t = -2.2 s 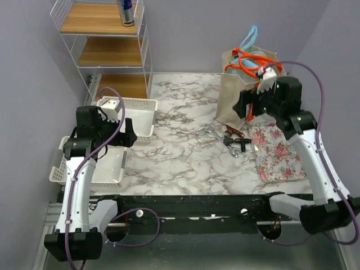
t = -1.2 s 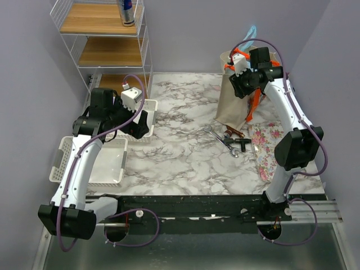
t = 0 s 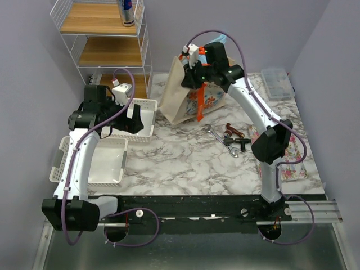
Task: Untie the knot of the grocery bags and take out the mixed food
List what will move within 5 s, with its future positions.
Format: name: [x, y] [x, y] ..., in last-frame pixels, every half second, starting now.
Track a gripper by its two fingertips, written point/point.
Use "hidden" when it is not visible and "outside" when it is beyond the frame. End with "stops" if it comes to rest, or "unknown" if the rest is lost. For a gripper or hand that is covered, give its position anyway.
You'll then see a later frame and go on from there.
beige tote bag with orange handles: [194, 90] [189, 100] [186, 105] stops
light blue plastic grocery bag: [204, 69] [191, 81] [184, 87] stops
robot's left gripper: [126, 120]/[144, 126] [131, 117]/[148, 125] [147, 82]/[161, 92] [147, 80]/[162, 87] [143, 80]/[158, 89] [158, 77]/[170, 90] [184, 77]/[193, 92] [188, 88]/[190, 94] [161, 76]/[162, 76] [141, 72]/[161, 79] [168, 63]/[184, 73]
robot's right gripper: [181, 85]/[181, 84] [183, 122]/[185, 109] [179, 93]/[187, 80] [176, 89]/[183, 82] [177, 89]/[179, 87] [209, 79]/[210, 78] [230, 87]/[252, 86] [227, 46]/[247, 54] [222, 32]/[235, 49] [217, 29]/[227, 49] [218, 27]/[226, 48]

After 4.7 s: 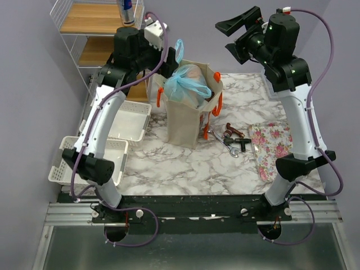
beige tote bag with orange handles: [188, 105] [188, 105] [188, 105] [188, 105] [188, 105] [188, 105] [188, 105] [188, 105] [188, 99] [188, 82] [188, 82]
light blue plastic grocery bag: [187, 87] [187, 87] [187, 88] [189, 83] [188, 70] [176, 87] [162, 138] [168, 169] [179, 137] [182, 126] [182, 152]
brown and red snack packet: [197, 100] [197, 100] [197, 100] [197, 100] [197, 100] [197, 100] [197, 100] [197, 100] [197, 92] [196, 76] [196, 76]
robot's left gripper: [158, 53]/[177, 64] [167, 70]/[183, 78] [176, 78]/[183, 82] [184, 74]/[185, 75] [189, 55]/[190, 56] [175, 25]/[176, 26] [164, 129]/[165, 130] [176, 160]/[176, 161] [188, 116]/[188, 116] [192, 117]/[192, 118] [194, 136]/[194, 137]
robot's right gripper: [217, 25]/[226, 45] [214, 37]/[224, 55] [213, 61]/[227, 74] [214, 79]/[230, 88] [217, 83]/[235, 90] [220, 81]/[238, 87] [219, 94]/[236, 94] [222, 96]/[240, 96] [227, 92]/[246, 94] [226, 96]/[244, 94] [227, 116]/[245, 111]

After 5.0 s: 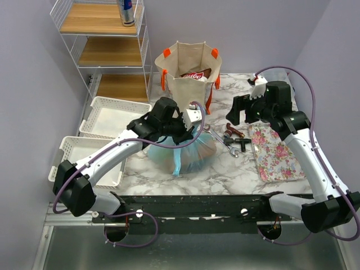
light blue plastic grocery bag: [182, 152] [188, 158] [190, 156] [190, 156] [190, 156] [190, 154] [182, 152] [180, 154] [184, 152] [188, 150] [189, 149]
robot's left gripper: [194, 136]/[194, 137] [198, 139]/[198, 139] [188, 132]/[194, 150] [174, 127]/[175, 138] [190, 137]/[189, 145] [187, 139]/[187, 139] [169, 141]/[169, 142] [181, 142]/[181, 142] [174, 137]/[174, 137] [159, 140]/[159, 140] [147, 136]/[148, 136]
robot's right gripper: [227, 116]/[245, 111] [227, 123]/[244, 115] [222, 130]/[233, 117] [202, 143]/[206, 131] [206, 148]/[209, 140] [211, 141]/[211, 141] [215, 150]/[219, 140] [196, 145]/[199, 130] [199, 140]/[199, 139] [213, 141]/[213, 141] [221, 139]/[221, 139]

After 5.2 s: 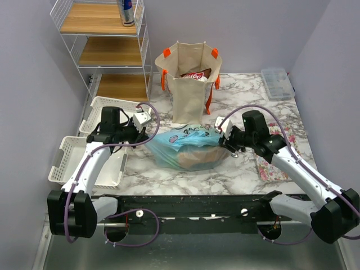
light blue plastic grocery bag: [188, 148] [192, 149] [191, 150] [191, 147] [191, 144] [188, 144] [187, 143] [188, 142] [189, 140] [190, 140] [191, 139]
robot's left gripper: [149, 137]/[150, 137] [166, 133]/[171, 151] [177, 140]/[178, 149] [156, 133]/[156, 133] [161, 126]/[168, 139] [191, 115]/[199, 129] [203, 119]/[203, 119] [187, 107]/[187, 107] [191, 109]/[198, 116] [188, 111]/[189, 111] [176, 107]/[176, 107]
robot's right gripper: [220, 144]/[223, 136] [199, 146]/[203, 130] [196, 136]/[196, 135] [221, 122]/[221, 121] [215, 121]/[215, 121] [211, 121]/[211, 121] [217, 121]/[217, 121] [234, 127]/[238, 124] [203, 125]/[218, 112] [220, 116]/[225, 114] [239, 125]/[239, 124]

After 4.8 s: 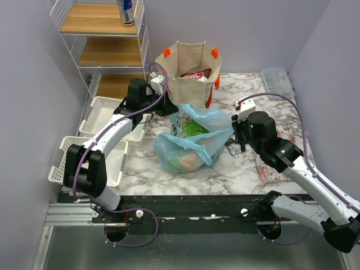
light blue plastic grocery bag: [191, 140] [191, 137] [189, 138] [183, 138] [181, 138] [182, 137] [187, 135] [192, 136] [191, 140] stops
green lettuce: [193, 131] [190, 129] [183, 129] [174, 126] [170, 124] [172, 124] [180, 121] [184, 122] [179, 129] hidden hidden
orange food piece: hidden hidden [198, 130] hidden hidden hidden hidden hidden [192, 135] hidden hidden
robot's left gripper: [178, 109]/[178, 109] [172, 97]/[172, 97] [155, 104]/[155, 104] [146, 105]/[156, 115] [165, 109]/[172, 121] [176, 116]/[176, 117] [176, 111]/[176, 112] [173, 116]/[173, 117] [182, 156]/[177, 173] [179, 126]/[177, 149] [168, 132]/[168, 133]
robot's right gripper: [234, 124]/[238, 122] [235, 123]/[235, 123] [231, 108]/[231, 108] [216, 112]/[230, 98] [207, 121]/[216, 106] [201, 122]/[208, 106] [189, 134]/[191, 112] [195, 125]/[195, 124] [206, 124]/[206, 124] [214, 127]/[214, 127] [227, 125]/[227, 124]

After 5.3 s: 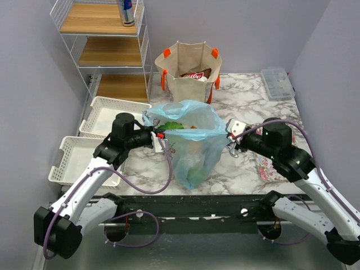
light blue plastic grocery bag: [190, 141] [192, 142] [192, 142] [189, 141] [185, 140] [182, 141] [179, 145] [181, 150] stops
green lettuce: [172, 131] [173, 132] [173, 133] [175, 129] [177, 126] [178, 127] [179, 132] [178, 138] [178, 138] [180, 132] [181, 131]
orange food piece: [193, 135] [194, 136] [195, 136] [194, 137] [193, 137] [193, 138] [189, 145] [184, 150] [182, 151] [185, 149] [186, 148]
dark purple grapes: hidden hidden hidden hidden [199, 145] [199, 146] [195, 152] [192, 157] [192, 158] [194, 155] [194, 154]
robot's left gripper: [165, 130]/[165, 131] [168, 149]/[167, 149] [168, 143]/[168, 144] [163, 134]/[163, 134] [149, 108]/[148, 116] [142, 74]/[149, 96] [168, 152]/[168, 157] [153, 171]/[150, 183] [172, 144]/[173, 156] [174, 152]/[176, 164] [173, 148]/[173, 149]
robot's right gripper: [227, 131]/[227, 130] [214, 130]/[220, 104] [195, 105]/[203, 80] [191, 112]/[192, 109] [205, 111]/[205, 111] [202, 124]/[202, 124] [209, 129]/[209, 129] [217, 150]/[218, 150] [220, 155]/[220, 155] [223, 143]/[223, 143] [222, 140]/[223, 140]

